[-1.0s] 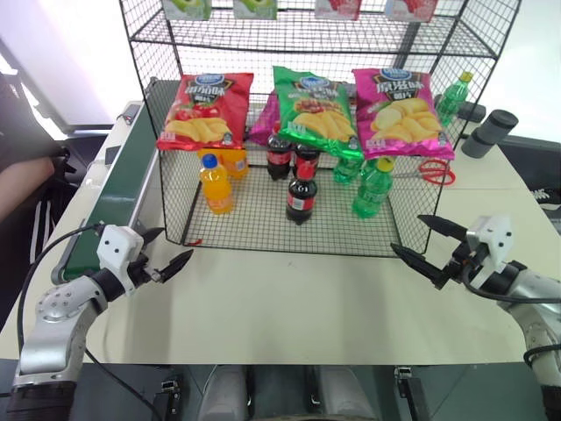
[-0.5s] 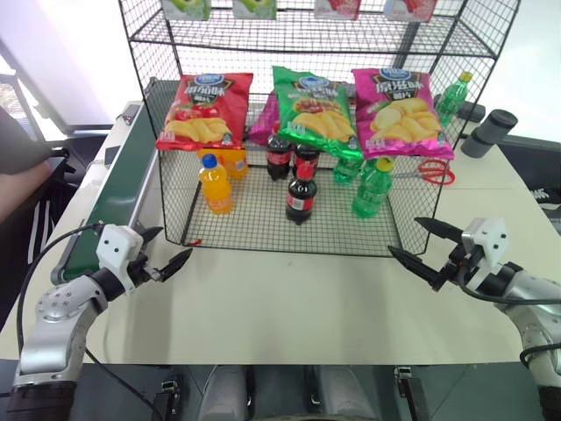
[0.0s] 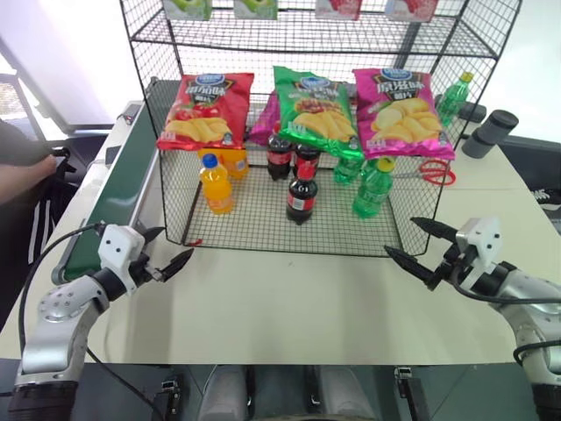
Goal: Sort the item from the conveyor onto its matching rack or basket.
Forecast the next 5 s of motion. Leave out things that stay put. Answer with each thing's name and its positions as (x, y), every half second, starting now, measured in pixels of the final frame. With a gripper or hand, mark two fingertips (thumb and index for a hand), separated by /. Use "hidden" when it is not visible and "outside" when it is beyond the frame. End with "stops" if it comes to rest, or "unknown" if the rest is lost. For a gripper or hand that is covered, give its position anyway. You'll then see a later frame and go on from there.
cola bottle with red cap: (301, 196) (301, 196) (301, 196) (253, 155) (193, 104) (152, 61) (150, 75) (141, 93) (128, 111) (113, 144) (97, 176)
left gripper: (166, 227)/(195, 248) (166, 232)/(195, 253) (165, 231)/(195, 252) (164, 231)/(194, 252) (164, 233)/(194, 253) (161, 233)/(192, 252) (104, 211)/(146, 217) (81, 217)/(124, 213) (74, 218)/(118, 210) stops
right gripper: (384, 246)/(409, 218) (380, 248)/(407, 222) (374, 245)/(400, 218) (372, 242)/(398, 216) (371, 241)/(396, 214) (368, 239)/(394, 211) (363, 232)/(388, 205) (332, 236)/(357, 208) (309, 244)/(332, 216) (294, 253)/(316, 221) (280, 261)/(300, 226)
human hand: outside (93, 158)/(105, 140) (302, 175)/(331, 160) (246, 129)/(268, 115) (178, 75)/(196, 64) (126, 37)/(143, 25) (105, 25)/(131, 17) outside outside outside outside

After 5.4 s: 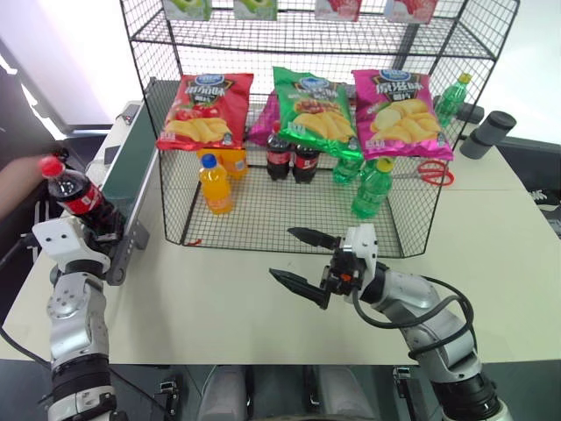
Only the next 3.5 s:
cola bottle with red cap: (85, 202) (92, 196) (215, 216) (280, 228) (291, 226) (306, 199) (301, 194) (298, 192)
left gripper: (74, 217)/(117, 210) (80, 210)/(125, 204) (204, 221)/(235, 241) (270, 227)/(289, 261) (274, 227)/(293, 263) (219, 215)/(245, 238) (211, 212)/(240, 232) (216, 210)/(245, 230)
right gripper: (269, 268)/(288, 230) (270, 268)/(289, 230) (272, 258)/(291, 222) (273, 251)/(297, 217) (279, 243)/(302, 217) (294, 209)/(318, 193) (292, 209)/(315, 190) (285, 203)/(315, 182)

